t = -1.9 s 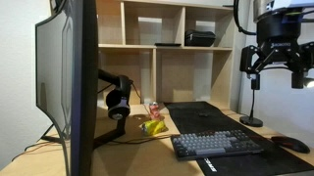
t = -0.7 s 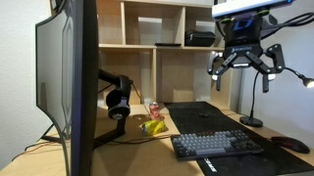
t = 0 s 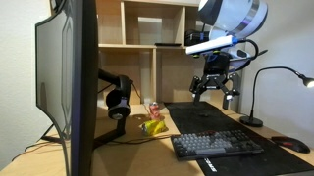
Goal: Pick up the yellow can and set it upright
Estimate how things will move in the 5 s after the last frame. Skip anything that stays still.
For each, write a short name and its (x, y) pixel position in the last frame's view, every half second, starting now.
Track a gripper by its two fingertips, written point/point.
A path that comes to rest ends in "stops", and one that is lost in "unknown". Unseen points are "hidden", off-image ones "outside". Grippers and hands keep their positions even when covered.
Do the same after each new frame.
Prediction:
gripper: (223, 109)/(196, 105) (195, 116)/(180, 109) (182, 116)/(173, 109) (180, 126)/(171, 117) (173, 123)/(166, 114) (169, 123)/(163, 114) (165, 124)/(159, 115) (162, 129)/(155, 119) (164, 129)/(157, 119) (164, 129)/(157, 120) (163, 130)/(158, 123)

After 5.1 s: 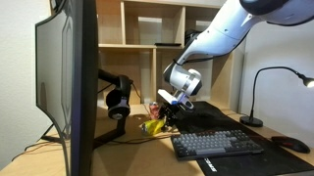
yellow can: (154, 127) (161, 120) (165, 99) (167, 95) (167, 101) (166, 106) (160, 106) (155, 106) (153, 105) (167, 83) (175, 75)
gripper: (163, 130)/(158, 123) (170, 120)/(163, 115) (174, 95)/(166, 90) (175, 93)/(166, 88) (172, 102)/(162, 97) (172, 102)/(162, 98) (164, 105)/(154, 102) (161, 99)/(151, 97) (160, 100)/(150, 96) (174, 73)/(165, 71) (179, 66)/(169, 66)

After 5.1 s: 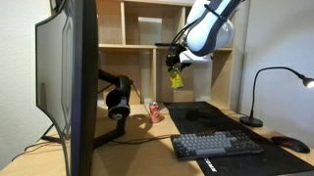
yellow can: (175, 77) (174, 91) (170, 95) (166, 99) (162, 102) (160, 104) (161, 104) (162, 103) (164, 108) (166, 113) (166, 115)
gripper: (179, 70)/(169, 70) (179, 82)/(169, 81) (174, 88)/(164, 87) (168, 90)/(157, 88) (167, 90)/(157, 89) (165, 95)/(155, 94) (165, 95)/(155, 94) (166, 92)/(156, 91) (169, 100)/(158, 100) (170, 103)/(159, 103) (167, 105)/(157, 105)

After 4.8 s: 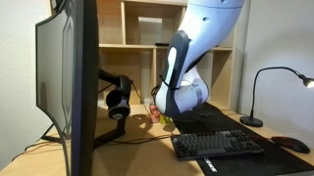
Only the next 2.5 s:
yellow can: (166, 113) (165, 117) (163, 118) (161, 118) (161, 119) hidden
gripper: (168, 104)/(158, 104) (167, 107)/(157, 107) (165, 109)/(155, 109) (163, 110)/(153, 110) (165, 114)/(151, 114) (165, 120)/(150, 121)

